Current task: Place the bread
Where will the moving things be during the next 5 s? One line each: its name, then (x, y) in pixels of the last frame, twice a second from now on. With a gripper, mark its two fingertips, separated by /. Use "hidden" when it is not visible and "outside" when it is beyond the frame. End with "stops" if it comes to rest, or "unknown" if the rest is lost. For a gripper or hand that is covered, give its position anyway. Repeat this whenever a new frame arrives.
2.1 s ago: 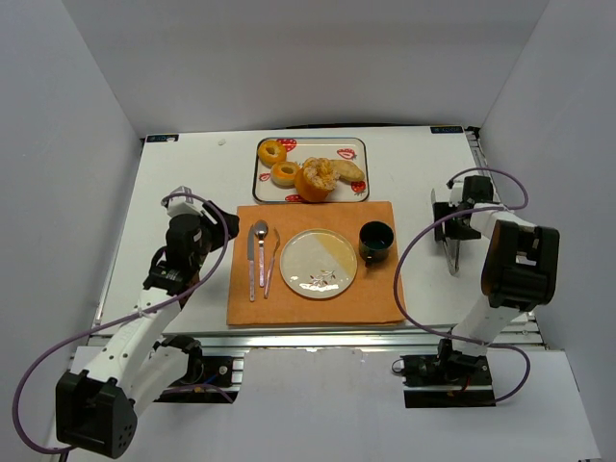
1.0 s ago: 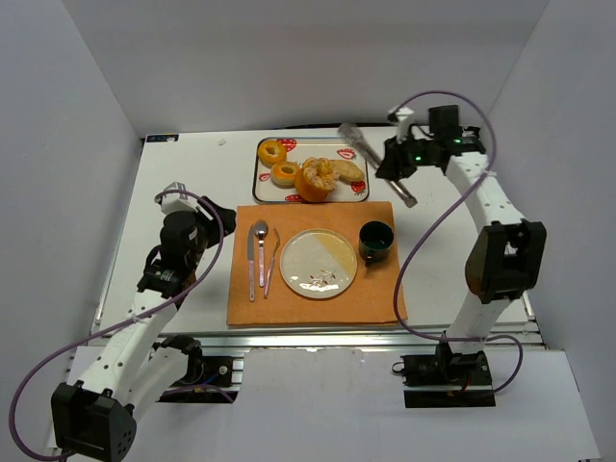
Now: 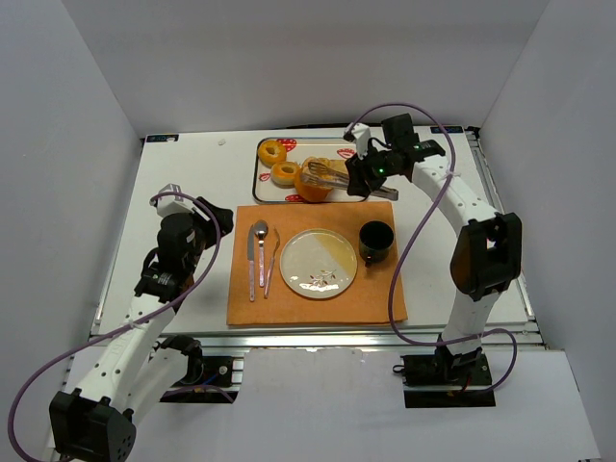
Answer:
metal tongs: (348, 182) (353, 182) (355, 182) (350, 191) (347, 190) (352, 195) (365, 231) (372, 250) (372, 252) (372, 259) (345, 208)
large round orange bread: (315, 180) (315, 180) (314, 180) (313, 180) (312, 180) (311, 183) (311, 223) (322, 252) (319, 261) (319, 270) (319, 270)
robot's right gripper: (348, 192)/(357, 183) (354, 192)/(363, 182) (352, 194)/(362, 184) (348, 200)/(358, 189) (348, 199)/(352, 194) (357, 182)/(358, 181) (372, 242)/(373, 239) (374, 259)/(375, 248) (374, 261)/(375, 247) (372, 262)/(373, 251) (331, 189)/(336, 188)

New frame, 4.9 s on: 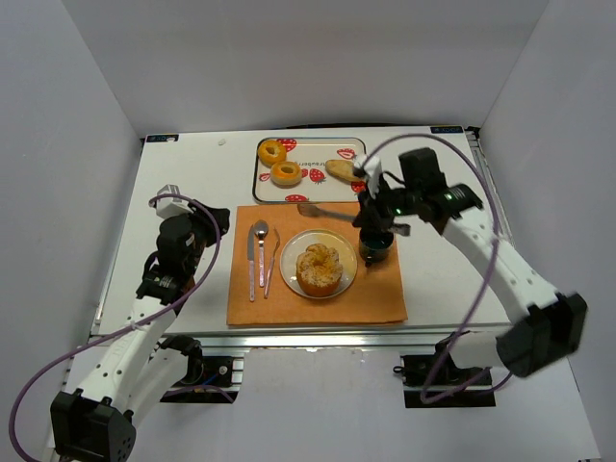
metal tongs: (352, 218) (326, 177) (328, 177) (323, 181) (326, 184) (361, 214) (378, 249) (380, 248) (386, 238) (409, 217) (438, 235)
golden bagel: (285, 173) (285, 173) (285, 173) (283, 174) (283, 176) (298, 218) (315, 257) stops
robot's left gripper: (220, 214)/(227, 209) (218, 214)/(228, 207) (220, 219)/(231, 211) (218, 219)/(229, 211) (216, 217)/(227, 209) (222, 214)/(228, 210) (225, 215)/(232, 210) (225, 216)/(232, 211) (225, 216)/(232, 212) (244, 215)/(244, 215) (274, 223)/(288, 222)
robot's right gripper: (353, 222)/(354, 219) (323, 179)/(332, 180) (324, 180)/(333, 184) (320, 184)/(326, 188) (333, 180)/(334, 181) (369, 232)/(370, 230) (380, 255)/(381, 253) (381, 256)/(385, 246) (383, 243)/(388, 233) (435, 219)/(437, 218) (438, 239)/(448, 237)

